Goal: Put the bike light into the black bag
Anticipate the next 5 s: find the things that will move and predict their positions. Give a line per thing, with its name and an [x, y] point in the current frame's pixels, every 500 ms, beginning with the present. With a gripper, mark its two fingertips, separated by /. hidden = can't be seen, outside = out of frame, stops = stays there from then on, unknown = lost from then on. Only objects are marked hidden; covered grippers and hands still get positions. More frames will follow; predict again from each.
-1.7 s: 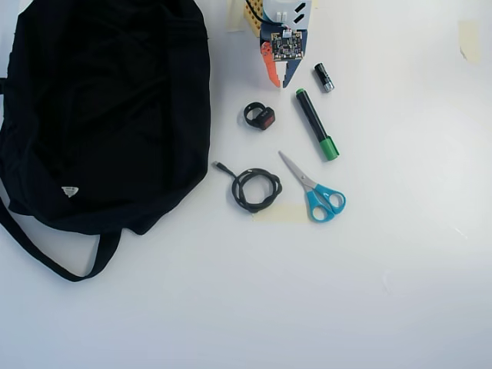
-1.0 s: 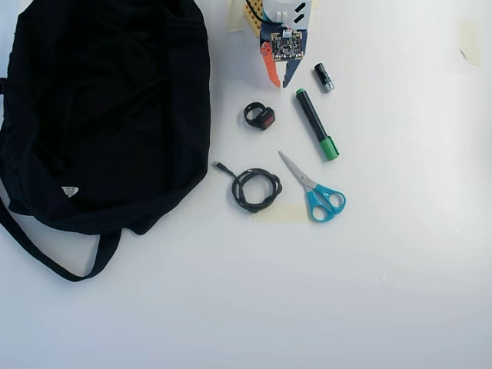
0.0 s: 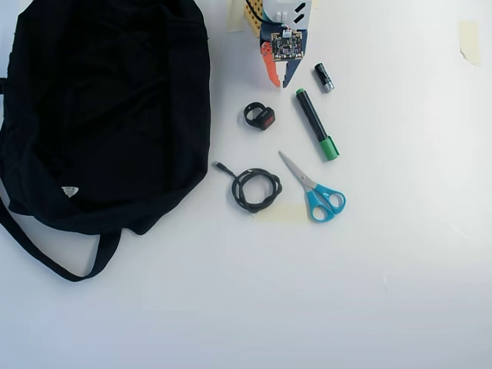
gripper with orange and blue fingers: [279, 87]/[284, 87] [286, 104]/[292, 104] [295, 127]/[302, 128] [302, 168]/[311, 169] [298, 200]/[308, 200] [287, 203]/[297, 204] [282, 182]/[291, 182] [284, 123]/[292, 124] [282, 97]/[290, 96] [277, 93]/[285, 91] [266, 98]/[279, 92]

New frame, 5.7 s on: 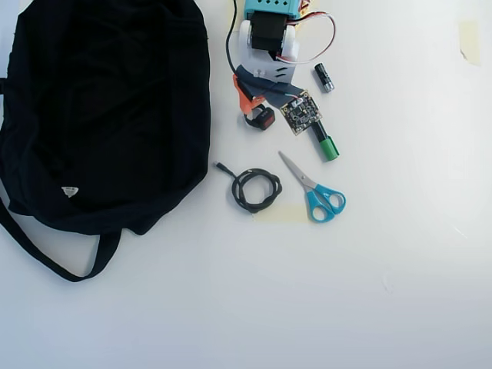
black bike light with strap: [260, 116] [260, 116] [260, 116] [260, 116] [260, 116] [260, 116] [260, 117] [262, 119] hidden [263, 143] [259, 134]
gripper with orange and blue fingers: [248, 114]/[268, 100] [245, 117]/[266, 102] [247, 108]/[267, 94] [245, 114]/[266, 100] [236, 123]/[257, 110] [234, 127]/[255, 114] [236, 128]/[255, 116] [243, 124]/[256, 118] [247, 135]/[256, 132] [247, 144]/[257, 140] [239, 133]/[252, 129]

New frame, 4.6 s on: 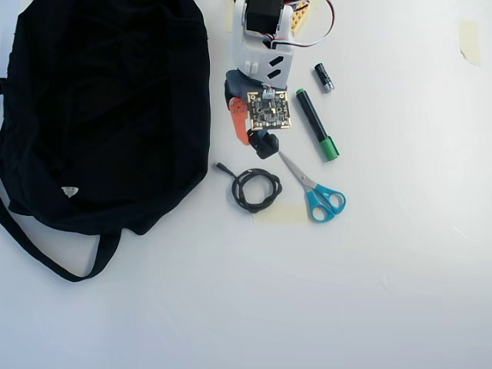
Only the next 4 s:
black bike light with strap: [263, 143] [258, 132] [221, 119] [153, 83] [98, 81] [95, 77] [91, 75] stops
gripper with orange and blue fingers: [247, 145]/[257, 141] [238, 131]/[251, 126] [201, 115]/[211, 113] [136, 69]/[146, 75] [88, 71]/[92, 75] [175, 97]/[192, 101] [250, 113]/[275, 116] [278, 90]/[289, 91] [280, 87]/[288, 87]

